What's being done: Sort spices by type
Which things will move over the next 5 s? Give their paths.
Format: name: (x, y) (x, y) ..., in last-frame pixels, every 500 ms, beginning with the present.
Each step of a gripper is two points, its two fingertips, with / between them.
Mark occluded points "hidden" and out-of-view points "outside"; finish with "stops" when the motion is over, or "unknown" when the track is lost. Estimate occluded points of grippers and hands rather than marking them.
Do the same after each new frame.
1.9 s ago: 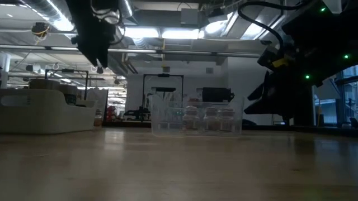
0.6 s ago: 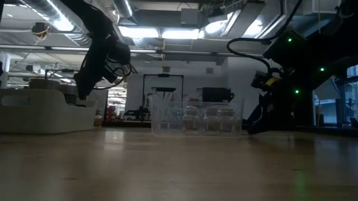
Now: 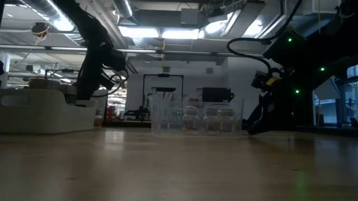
green-labelled spice container: hidden hidden hidden (93, 99) (108, 87) (119, 75) (86, 47) (52, 23) hidden hidden hidden
robot's left gripper: (86, 104)/(81, 108) (84, 106)/(81, 109) (87, 102)/(85, 104) (94, 90)/(93, 93) (109, 76)/(108, 79) (119, 65)/(117, 68) (111, 36)/(107, 34) (40, 6)/outside outside outside outside
robot's right gripper: (249, 131)/(249, 121) (249, 131)/(249, 121) (249, 131)/(249, 121) (249, 131)/(249, 121) (247, 130)/(249, 121) (247, 131)/(249, 128) (246, 129)/(250, 132) stops

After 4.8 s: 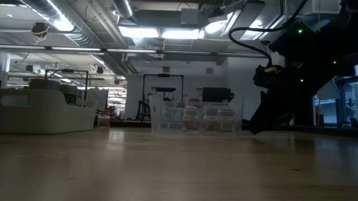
robot's left gripper: outside outside outside outside outside (94, 5)/outside (120, 29)/(124, 29) (131, 42)/(138, 43) (125, 53)/(132, 57) (110, 77)/(119, 83) (109, 90)/(119, 95)
robot's right gripper: (246, 127)/(252, 131) (245, 126)/(252, 130) (245, 125)/(251, 130) (245, 125)/(251, 130) (245, 125)/(251, 130) (245, 125)/(251, 129) (245, 125)/(251, 130) (248, 129)/(253, 132) (252, 133)/(257, 133) stops

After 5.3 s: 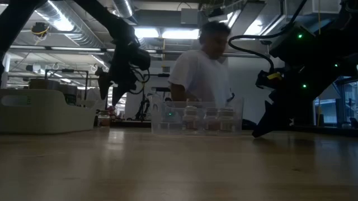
small glass jar of orange spice: (103, 119) (103, 119) (105, 119) (120, 105) (155, 80) (177, 74) (176, 84) (170, 97) (170, 113) (175, 118) (175, 119)
robot's left gripper: (104, 98)/(114, 104) (103, 111)/(113, 116) (101, 117)/(108, 121) (113, 109)/(117, 111) (152, 77)/(156, 77) (175, 69)/(179, 67) (171, 83)/(174, 82) (164, 96)/(167, 95) (165, 110)/(167, 110) (172, 118)/(174, 120) (165, 112)/(168, 114)

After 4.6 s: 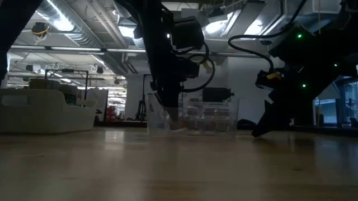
tall dark-labelled spice bottle: (194, 113) (194, 113) (194, 113) (194, 113) (194, 113) (194, 113) (194, 113) (194, 113) (194, 113) (194, 113) (188, 109)
robot's left gripper: (172, 118)/(174, 119) (166, 107)/(168, 109) (172, 92)/(172, 91) (168, 84)/(169, 83) (161, 75)/(163, 72) (163, 73)/(165, 70) (163, 74)/(165, 71) (161, 76)/(164, 74) stops
robot's right gripper: (253, 134)/(258, 133) (252, 134)/(258, 133) (254, 121)/(257, 120) (250, 88)/(256, 89) (234, 71)/(242, 75) (214, 74)/(222, 76) (196, 90)/(203, 91) (191, 94)/(197, 95) (189, 99)/(195, 101) (190, 100)/(195, 101) (187, 98)/(192, 99)

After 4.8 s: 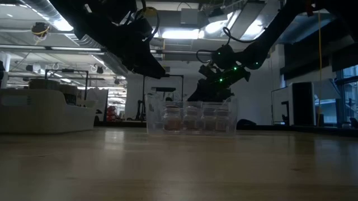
tall dark-labelled spice bottle: (194, 113) (179, 103) (164, 93) (150, 87) (145, 97) (139, 107) (136, 111) stops
robot's left gripper: (161, 77)/(164, 74) (160, 78)/(163, 75) (143, 73)/(147, 70) (122, 65)/(129, 65) (119, 67)/(127, 67) (119, 67)/(127, 67) (119, 67)/(127, 67) (119, 67)/(127, 68) (130, 79)/(139, 77) (134, 77)/(141, 75) (136, 72)/(146, 70)
robot's right gripper: (190, 101)/(195, 101) (176, 90)/(181, 91) (159, 76)/(163, 78) (147, 65)/(153, 69) (136, 88)/(142, 91) (132, 90)/(140, 93) (139, 73)/(148, 75) (176, 74)/(180, 75) (188, 92)/(194, 92) (190, 97)/(195, 96) (190, 97)/(194, 95)

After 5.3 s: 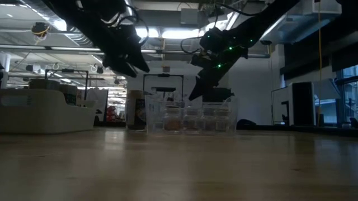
tall dark-labelled spice bottle: (136, 111) (136, 111) (136, 111) (136, 106) (129, 90) (113, 73) (87, 77) (74, 83) (72, 98) (73, 102) (74, 103)
wide tan-lidded spice container: (44, 104) (44, 104) (44, 104) (44, 104) (44, 104) (44, 104) (44, 104) (38, 104) (31, 103) stops
robot's left gripper: (136, 75)/(148, 71) (136, 95)/(147, 94) (135, 97)/(146, 98) (137, 101)/(145, 101) (130, 80)/(137, 78) (118, 66)/(122, 62) (94, 70)/(99, 67) (82, 73)/(86, 73) (78, 87)/(81, 88) (77, 92)/(81, 93) (80, 91)/(85, 92)

